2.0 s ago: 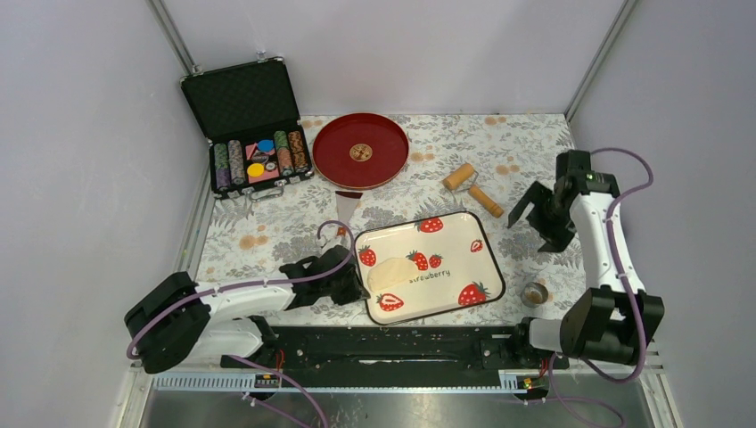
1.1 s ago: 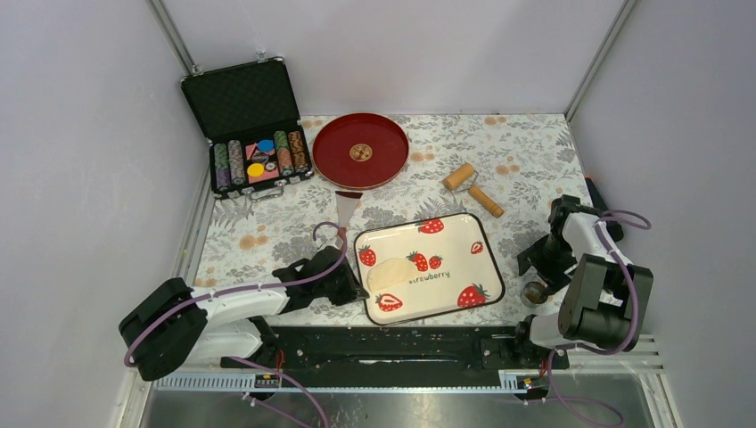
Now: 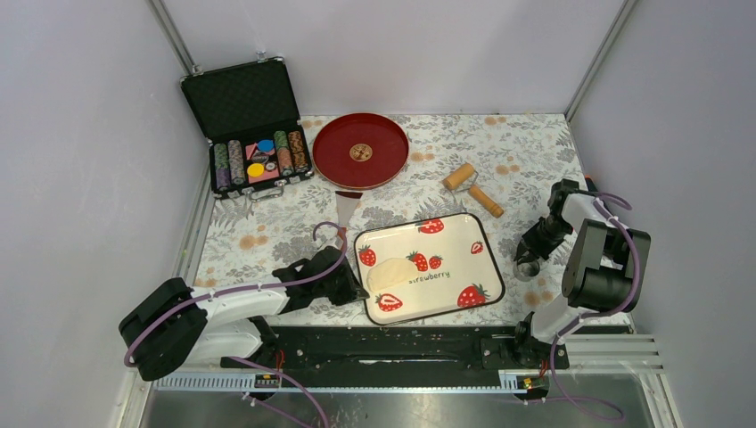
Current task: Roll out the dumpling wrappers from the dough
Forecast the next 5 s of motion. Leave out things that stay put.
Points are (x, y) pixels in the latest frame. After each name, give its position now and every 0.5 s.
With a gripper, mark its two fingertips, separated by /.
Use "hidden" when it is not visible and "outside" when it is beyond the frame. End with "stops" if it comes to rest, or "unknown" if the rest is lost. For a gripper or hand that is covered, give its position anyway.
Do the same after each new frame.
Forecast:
metal ring cutter: (527, 268) (528, 253) (503, 232) (453, 239) (406, 248) (400, 262) (398, 267) stops
robot's right gripper: (517, 261)/(518, 262) (520, 248)/(520, 248) (496, 224)/(496, 224) (446, 240)/(446, 240) (392, 248)/(392, 248) (387, 266)/(387, 266) (389, 271)/(389, 271) (390, 271)/(390, 271) (389, 270)/(389, 270) (385, 272)/(392, 270) (373, 268)/(397, 262)

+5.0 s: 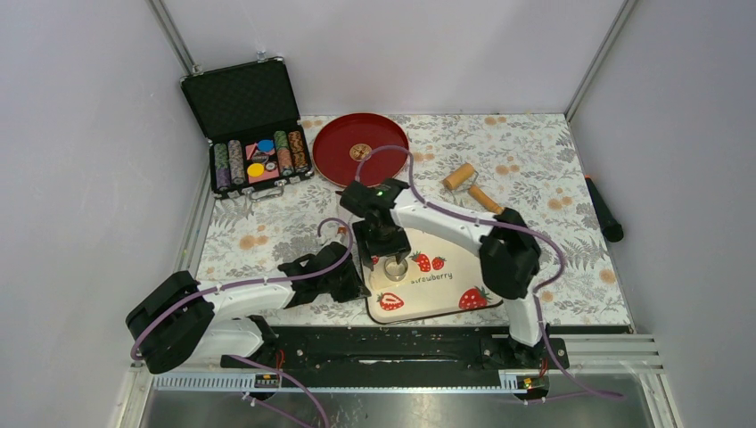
robot's left gripper: (366, 294)/(368, 293) (360, 290)/(378, 287) (340, 274)/(368, 273) (359, 264)/(376, 261) (376, 259)/(386, 257) (383, 264)/(392, 263) (387, 265)/(391, 265) stops
robot's right gripper: (373, 268)/(397, 261) (395, 268)/(431, 261) (429, 289)/(463, 286) (416, 270)/(437, 276) (409, 257)/(418, 259) (408, 263)/(414, 265) (408, 267)/(411, 268) stops

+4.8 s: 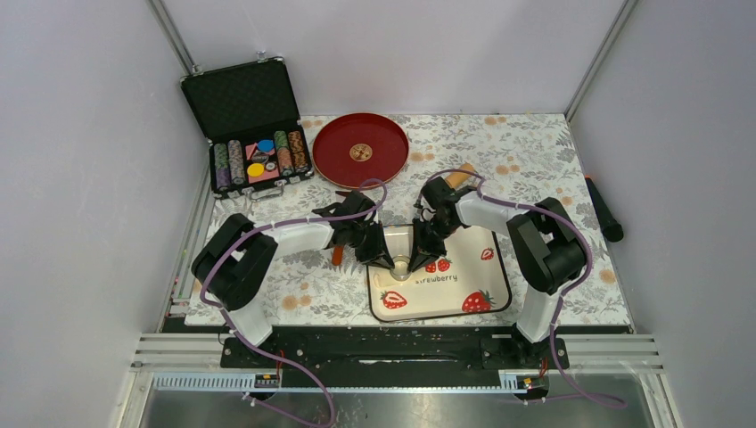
robot's left gripper: (390, 268)/(392, 268) (390, 269)/(392, 268) (390, 269)/(392, 269) (391, 268)/(392, 268) (387, 269)/(394, 267) (382, 266)/(400, 262) (385, 255)/(403, 249) (365, 263)/(382, 259) (372, 271)/(383, 271) (375, 275)/(383, 275) (378, 276)/(381, 277)
robot's right gripper: (411, 270)/(412, 270) (411, 270)/(413, 270) (412, 271)/(413, 271) (412, 271)/(413, 271) (412, 272)/(419, 272) (404, 261)/(428, 260) (410, 255)/(439, 255) (419, 259)/(447, 262) (431, 260)/(452, 266) (431, 264)/(444, 269) (429, 269)/(440, 273)

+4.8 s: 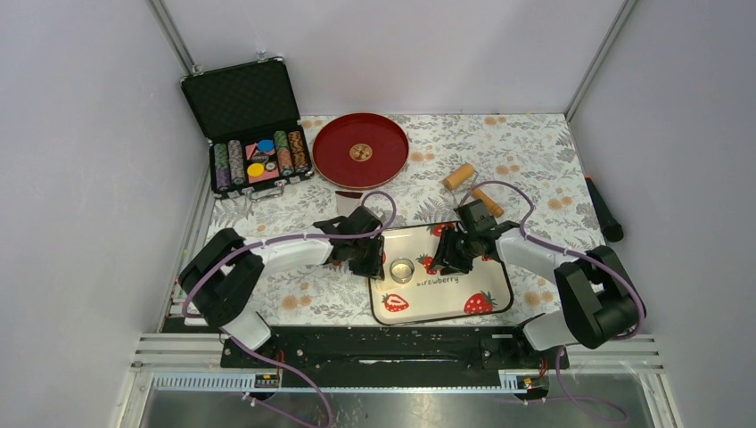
robot's left gripper: (377, 276)/(383, 277) (379, 276)/(379, 276) (380, 274)/(381, 274) (373, 272)/(382, 273) (374, 273)/(382, 274) (379, 277)/(381, 277) (379, 268)/(380, 268) (358, 271)/(366, 269) (368, 268)/(375, 266) (373, 262)/(375, 261) (376, 259)/(378, 258)
robot's right gripper: (430, 267)/(441, 271) (428, 268)/(438, 272) (427, 268)/(438, 271) (426, 268)/(436, 272) (425, 268)/(436, 272) (424, 268)/(435, 271) (424, 267)/(434, 272) (422, 267)/(432, 271) (422, 267)/(431, 270) (423, 267)/(426, 268) (426, 265)/(426, 265)

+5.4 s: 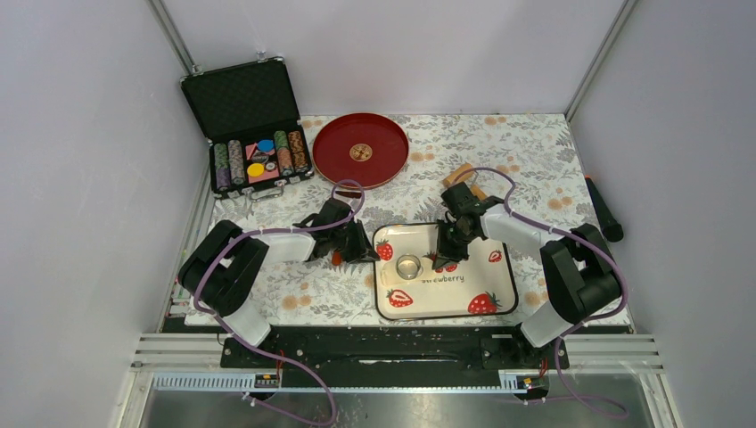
robot's right gripper: (434, 267)/(434, 267) (435, 259)/(435, 259) (427, 246)/(433, 247) (429, 252)/(452, 258) (421, 252)/(441, 262) (413, 237)/(428, 245) (405, 239)/(423, 247) (413, 248)/(432, 254) (411, 253)/(420, 256) (401, 236)/(405, 238) (382, 246)/(386, 247)

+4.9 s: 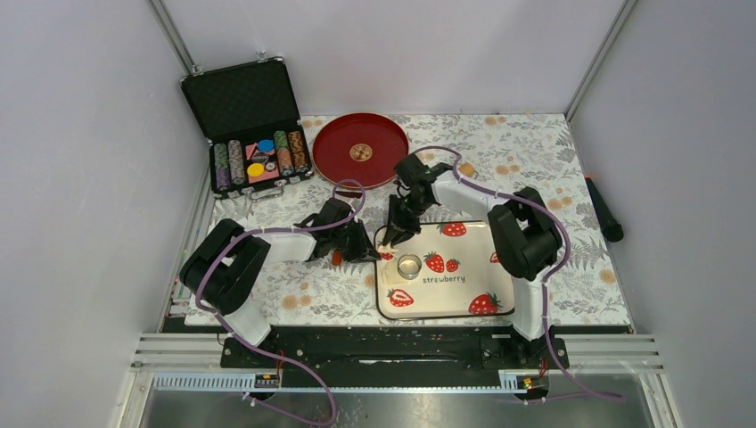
flat dough sheet: (393, 266) (391, 268) (392, 272) (403, 264) (431, 250) (460, 243) (472, 246) stops
robot's right gripper: (384, 244)/(388, 245) (380, 248)/(384, 250) (388, 253)/(393, 254) (401, 248)/(406, 250) (448, 222)/(453, 225) (469, 223)/(476, 226) (468, 238)/(489, 247) (470, 248)/(499, 258) (473, 236)/(507, 240) (475, 205)/(512, 211) (462, 218)/(496, 225)

